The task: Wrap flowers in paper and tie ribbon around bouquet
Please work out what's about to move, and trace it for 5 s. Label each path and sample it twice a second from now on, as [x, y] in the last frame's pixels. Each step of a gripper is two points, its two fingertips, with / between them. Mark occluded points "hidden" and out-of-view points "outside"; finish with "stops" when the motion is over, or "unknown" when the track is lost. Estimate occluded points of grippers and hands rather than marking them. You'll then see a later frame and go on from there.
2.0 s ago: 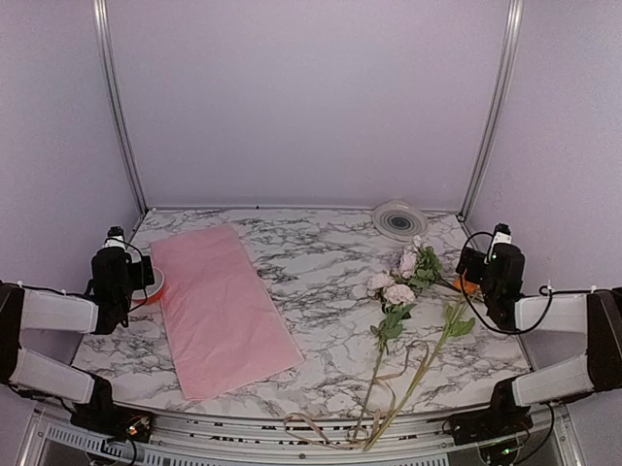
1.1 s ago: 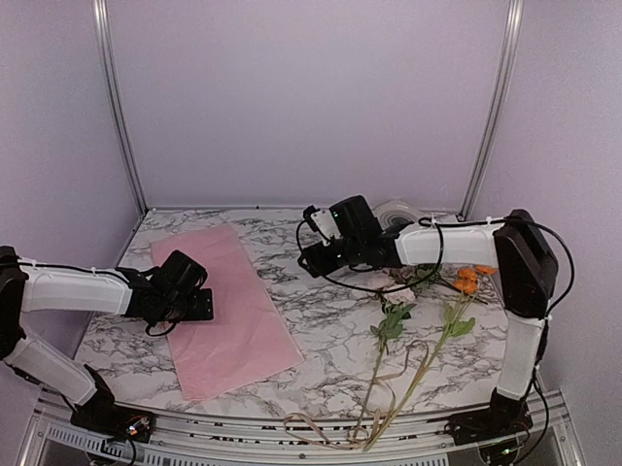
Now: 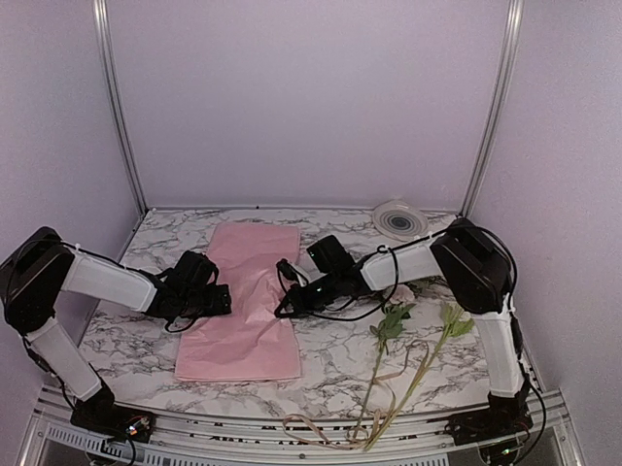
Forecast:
pink wrapping paper: [245, 304] [283, 284] [284, 262] [315, 262] [304, 270] [306, 270] [309, 271] [308, 276] [295, 283] [287, 283] [280, 282]
robot's left gripper: [200, 305]/[231, 301] [233, 270]/[265, 285] [265, 296]/[282, 340] [274, 288]/[293, 332] [260, 309]/[267, 325] [273, 301]/[278, 310] [280, 296]/[281, 296] [272, 277]/[272, 277] [221, 265]/[222, 265] [170, 292]/[170, 292] [184, 291]/[184, 290]
robot's right gripper: [277, 314]/[277, 314] [317, 265]/[318, 265] [331, 260]/[331, 260] [333, 251]/[333, 251] [330, 252]/[330, 252] [329, 253]/[329, 253] [327, 253]/[330, 254] [328, 275]/[351, 272] [332, 287]/[353, 285] [334, 274]/[360, 268] [337, 278]/[361, 269]

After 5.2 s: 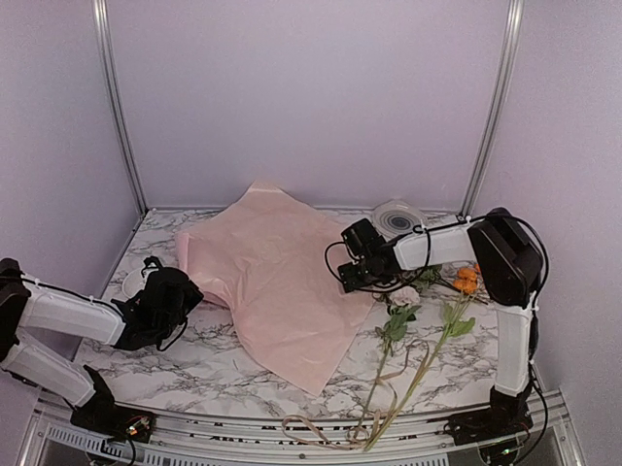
pink wrapping paper: [277, 282] [282, 298] [287, 315] [290, 320] [291, 313] [293, 307] stops
orange flower stem: [434, 348] [437, 348] [439, 348] [440, 349] [441, 349] [441, 349] [441, 349] [441, 349] [470, 315] [500, 270] [488, 166]
pale pink rose stem: [387, 345] [393, 346] [400, 348] stops
mixed pastel flower bunch: [431, 273] [441, 275] [450, 278] [454, 279] stops
tan ribbon: [369, 408] [369, 408] [369, 409] [369, 409] [369, 409] [369, 410] [369, 410] [369, 410] [376, 409] [384, 408] [388, 405]
robot's left gripper: [192, 285]/[192, 285] [174, 283]/[198, 271] [188, 268]/[212, 266] [213, 317]/[236, 322] [202, 289]/[226, 293] [202, 275]/[227, 283] [240, 250]/[274, 273] [245, 251]/[277, 277] [245, 253]/[277, 279] [246, 246]/[279, 272] [248, 243]/[281, 269]
robot's right gripper: [347, 283]/[372, 275] [363, 296]/[388, 289] [361, 290]/[385, 281] [352, 279]/[374, 271] [357, 285]/[380, 278] [366, 272]/[388, 266] [442, 285]/[461, 287] [463, 313]/[481, 321] [483, 305]/[484, 306] [526, 220]/[528, 221] [496, 129]/[498, 129]

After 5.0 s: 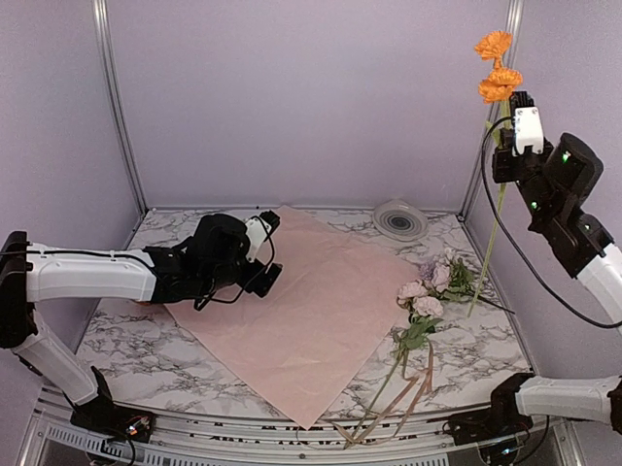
orange flower stem: [495, 165] [383, 179] [356, 187] [330, 194] [304, 201] [283, 240] [279, 265] [278, 270] stops
robot's left gripper: [247, 242]/[281, 269] [289, 245]/[314, 271] [319, 260]/[334, 275] [336, 269]/[340, 273] [316, 255]/[317, 255] [280, 271]/[281, 270] [278, 278]/[280, 277] [274, 286]/[282, 281] [258, 265]/[282, 255] [269, 254]/[297, 253] [270, 258]/[298, 259]
robot's right gripper: [500, 131]/[502, 131] [378, 135]/[379, 135] [327, 155]/[328, 155] [328, 152]/[328, 152] [325, 165]/[353, 161] [357, 193]/[393, 190] [361, 205]/[398, 202] [412, 236]/[447, 236] [453, 248]/[480, 254] [420, 295]/[444, 301] [419, 312]/[428, 314]

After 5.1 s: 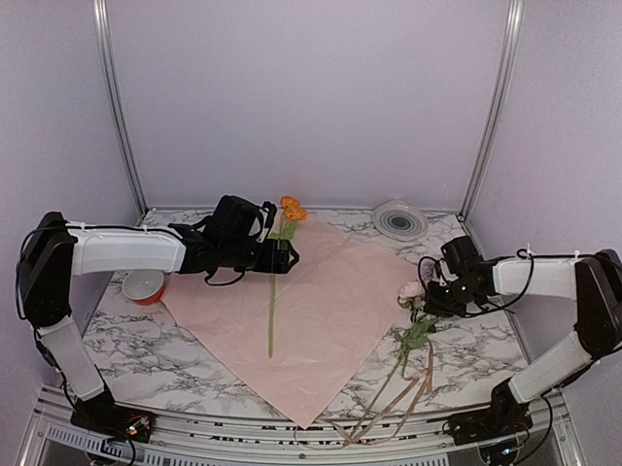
pale pink rose stem: [403, 349] [413, 300] [416, 222] [393, 218] [344, 219] [265, 231] [250, 253] [255, 266] stops
robot's left gripper: [270, 258]/[298, 259] [281, 258]/[307, 265] [359, 261]/[375, 285] [371, 272]/[377, 279] [354, 260]/[355, 260] [264, 260]/[265, 260] [255, 275]/[256, 275] [265, 279]/[266, 279] [257, 283]/[272, 277] [247, 273]/[267, 269] [245, 263]/[266, 262]
robot's right gripper: [425, 309]/[428, 309] [442, 232]/[446, 232] [440, 165]/[442, 164] [402, 164]/[403, 163] [397, 159]/[417, 153] [392, 190]/[423, 187] [393, 193]/[424, 190] [394, 193]/[426, 190] [410, 203]/[447, 202] [475, 255]/[506, 258] [485, 266]/[504, 273]

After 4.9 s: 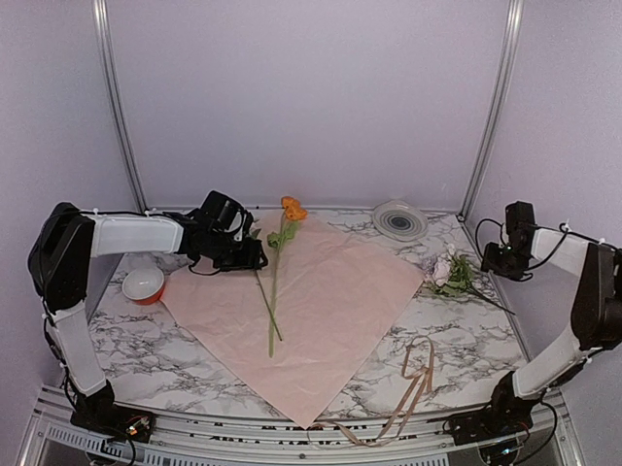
mixed pastel flower bunch: [459, 280] [459, 280] [459, 280] [459, 280] [459, 280] [459, 280] [459, 279] [459, 279] [455, 273] [470, 218] [376, 149]
robot's left gripper: [246, 264]/[267, 263] [241, 260]/[262, 260] [239, 258]/[261, 259] [239, 258]/[260, 259] [238, 257]/[259, 259] [236, 254]/[258, 256] [235, 254]/[257, 256] [234, 254]/[256, 257] [232, 255]/[255, 258] [234, 262]/[256, 265] [226, 263]/[248, 265]
robot's right gripper: [484, 266]/[503, 272] [492, 280]/[506, 293] [473, 278]/[487, 295] [470, 277]/[482, 290] [441, 241]/[468, 227] [461, 303]/[472, 276] [464, 307]/[472, 283] [466, 301]/[473, 279] [465, 288]/[466, 284] [480, 239]/[481, 237] [367, 170]/[368, 169]

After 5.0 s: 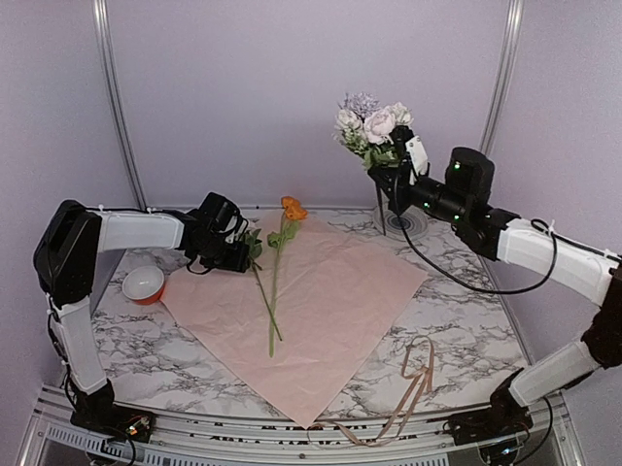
orange flower stem: [278, 270] [279, 269] [283, 268] [285, 268] [285, 268] [287, 268] [291, 267] stops
pale pink rose stem: [255, 270] [260, 267] [273, 262] stops
mixed pastel flower bunch: [375, 149] [311, 215] [299, 259] [302, 260] stops
robot's left gripper: [226, 263]/[248, 265] [229, 267]/[246, 269] [248, 262]/[265, 265] [250, 262]/[267, 267] [230, 263]/[249, 268] [252, 296]/[269, 302] [271, 286]/[288, 293] [251, 259]/[274, 267] [232, 261]/[257, 268] [245, 292]/[265, 312] [264, 339]/[269, 372]
robot's right gripper: [367, 170]/[368, 169] [304, 258]/[305, 259] [292, 270]/[297, 273] [301, 248]/[319, 255] [330, 250]/[355, 251] [352, 297]/[376, 296] [347, 299]/[367, 294] [308, 389]/[320, 366] [308, 407]/[318, 379] [310, 385]/[321, 362] [314, 378]/[323, 361]

